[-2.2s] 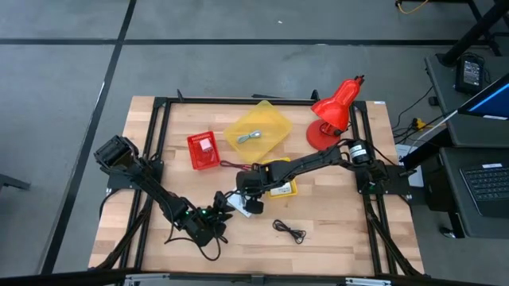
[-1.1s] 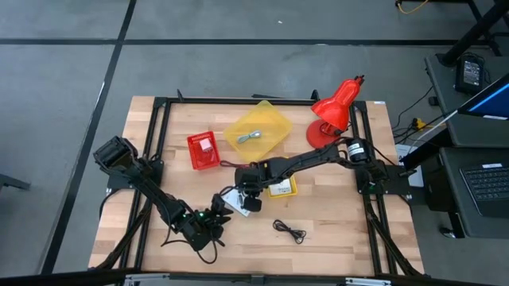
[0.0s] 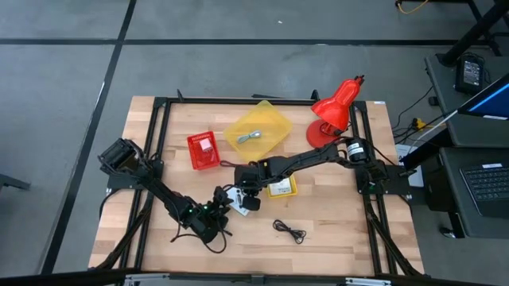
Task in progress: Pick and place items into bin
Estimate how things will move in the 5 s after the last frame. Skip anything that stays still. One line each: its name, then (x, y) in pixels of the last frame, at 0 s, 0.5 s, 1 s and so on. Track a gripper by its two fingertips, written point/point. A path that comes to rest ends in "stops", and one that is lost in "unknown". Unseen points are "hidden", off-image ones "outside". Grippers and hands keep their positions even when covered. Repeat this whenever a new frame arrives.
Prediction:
white product box: (240, 200) (240, 198) (240, 197) (238, 196) (236, 196) (236, 197) (235, 199) (244, 197) (257, 192) (260, 192) (264, 191)
robot's left gripper: (233, 201)/(230, 208) (234, 199)/(231, 205) (237, 193)/(235, 196) (237, 193)/(236, 196) (235, 195)/(234, 196) (231, 196)/(231, 198) (233, 197)/(233, 198) (242, 195)/(241, 195) (255, 190)/(254, 190) (258, 190)/(257, 190) (263, 189)/(262, 189)
robot's right gripper: (246, 192)/(246, 192) (246, 192)/(246, 192) (246, 193)/(246, 193) (247, 194)/(247, 194) (244, 188)/(244, 188) (245, 184)/(245, 184) (256, 192)/(256, 192) (270, 189)/(270, 189) (278, 194)/(278, 193) (277, 196)/(276, 189) (277, 196)/(276, 189)

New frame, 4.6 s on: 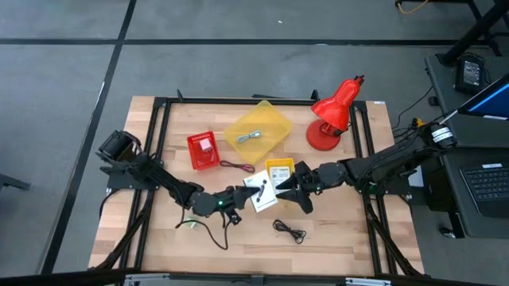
white product box: (261, 191) (265, 191) (266, 189) (267, 186) (268, 184) (271, 180) (275, 179) stops
robot's left gripper: (259, 189)/(258, 189) (264, 189)/(263, 189) (268, 182)/(267, 182) (263, 182)/(262, 182) (249, 182)/(249, 185) (227, 185)/(227, 185) (220, 187)/(220, 187) stops
robot's right gripper: (277, 197)/(276, 190) (276, 194)/(276, 187) (276, 192)/(275, 189) (275, 189)/(275, 188) (276, 188)/(276, 188) (278, 185)/(278, 184) (286, 175)/(287, 174) (287, 185)/(287, 184) (286, 184)/(286, 184) (283, 182)/(285, 181) (283, 181)/(287, 179)

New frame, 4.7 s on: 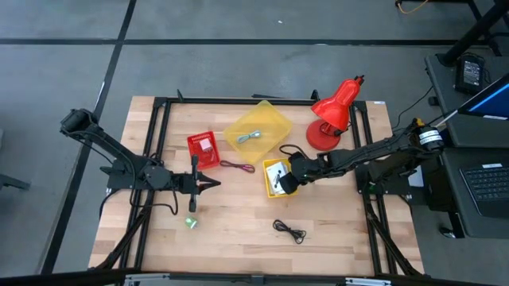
robot's left gripper: (221, 183)/(221, 183) (221, 183)/(221, 183) (221, 183)/(221, 183) (221, 183)/(221, 184) (221, 183)/(221, 184) (220, 188)/(220, 189) (227, 185)/(227, 185) (236, 173)/(236, 173) (239, 174)/(239, 174) (239, 165)/(238, 172) (237, 161)/(238, 169)
robot's right gripper: (284, 182)/(286, 181) (283, 180)/(287, 177) (282, 181)/(288, 175) (283, 177)/(288, 171) (284, 172)/(289, 167) (282, 181)/(282, 181) (277, 192)/(277, 191) (279, 184)/(279, 184) stops

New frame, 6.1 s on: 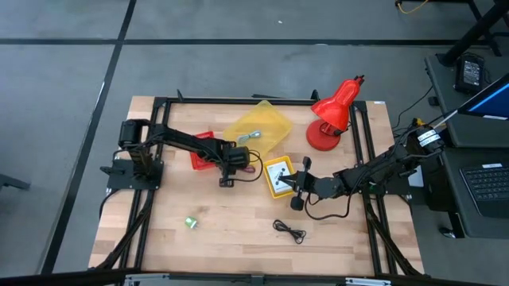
coiled maroon cable: (239, 167) (240, 169) (242, 172) (241, 172) (238, 166) (239, 154) (242, 141) (249, 135) (257, 130) (258, 131) (260, 140)
robot's left gripper: (233, 168)/(233, 169) (233, 171)/(233, 172) (239, 173)/(239, 173) (243, 172)/(243, 172) (243, 164)/(243, 164) (242, 154)/(242, 154) (242, 143)/(243, 143) (251, 137)/(251, 137) (254, 131)/(254, 132) stops
robot's right gripper: (279, 178)/(279, 178) (279, 178)/(279, 178) (280, 179)/(280, 178) (280, 178)/(280, 178) (279, 176)/(279, 175) (279, 169)/(279, 169) (279, 163)/(279, 163) stops

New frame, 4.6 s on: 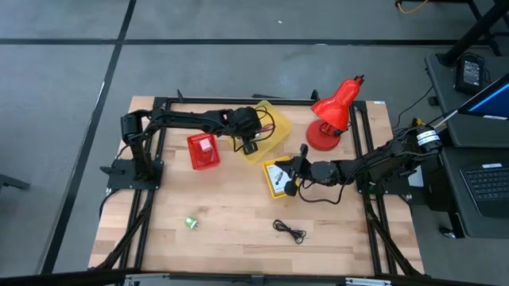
coiled maroon cable: (258, 132) (260, 142) stops
robot's left gripper: (255, 133)/(255, 134) (255, 131)/(256, 134) (246, 143)/(246, 143) (230, 167)/(230, 167) (221, 188)/(221, 188) (210, 212)/(210, 212) (197, 232)/(197, 232) (198, 228)/(196, 231) (200, 219)/(195, 229) (196, 219)/(191, 229) (193, 219)/(188, 229)
robot's right gripper: (275, 163)/(275, 163) (275, 163)/(275, 163) (275, 163)/(275, 163) (275, 163)/(275, 163) (275, 163)/(275, 163) (275, 163)/(275, 163) (275, 167)/(275, 166) (275, 175)/(276, 174) stops

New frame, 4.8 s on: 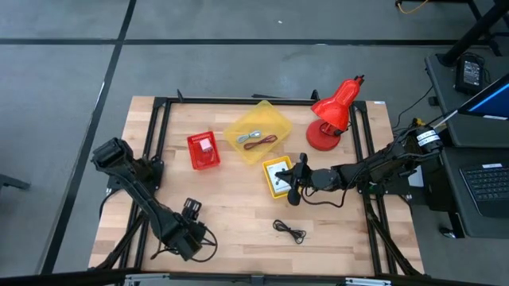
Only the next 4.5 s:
green and white plug adapter: hidden hidden hidden hidden hidden (204, 218) (215, 210) (221, 204) (224, 199) (224, 176)
robot's left gripper: (193, 219)/(188, 230) (190, 214)/(185, 224) (195, 219)/(190, 229) (195, 220)/(192, 227) (195, 218)/(192, 226) (206, 216)/(203, 224) (221, 207)/(217, 215) (225, 202)/(221, 210) (227, 196)/(224, 204) (226, 174)/(228, 182)
robot's right gripper: (276, 175)/(276, 175) (276, 175)/(276, 175) (276, 175)/(276, 175) (276, 175)/(276, 175) (276, 175)/(276, 175) (276, 175)/(276, 175) (276, 175)/(276, 174) (275, 177)/(275, 176) (273, 188)/(273, 188) (273, 193)/(273, 193)

